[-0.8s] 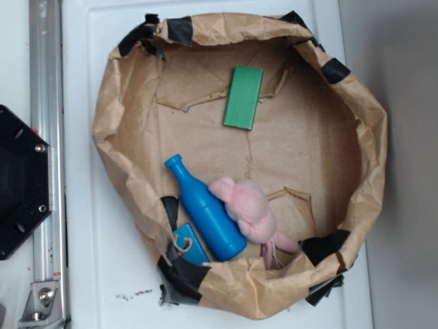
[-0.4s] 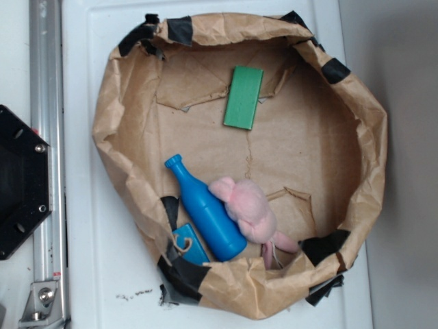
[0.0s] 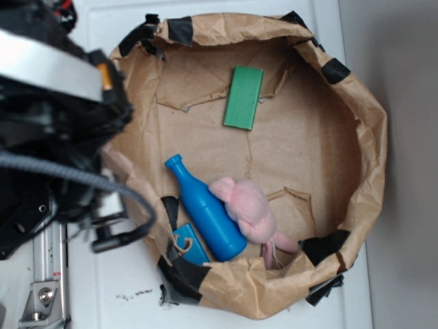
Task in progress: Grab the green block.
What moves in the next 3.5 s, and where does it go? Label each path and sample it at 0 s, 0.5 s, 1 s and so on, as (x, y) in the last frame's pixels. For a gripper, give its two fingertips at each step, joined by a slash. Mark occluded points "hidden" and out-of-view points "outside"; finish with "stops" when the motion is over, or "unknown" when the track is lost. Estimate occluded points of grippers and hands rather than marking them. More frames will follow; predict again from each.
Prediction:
green block: (244, 97) (244, 97) (244, 97) (244, 98) (243, 98) (241, 103) (228, 117) (224, 125)
black robot gripper: (60, 136)/(92, 191) (113, 114)/(157, 158) (165, 92)/(221, 126) (200, 85)/(255, 109) (218, 89)/(262, 107) (224, 98)/(257, 113) (211, 112)/(243, 127) (208, 117)/(240, 138)

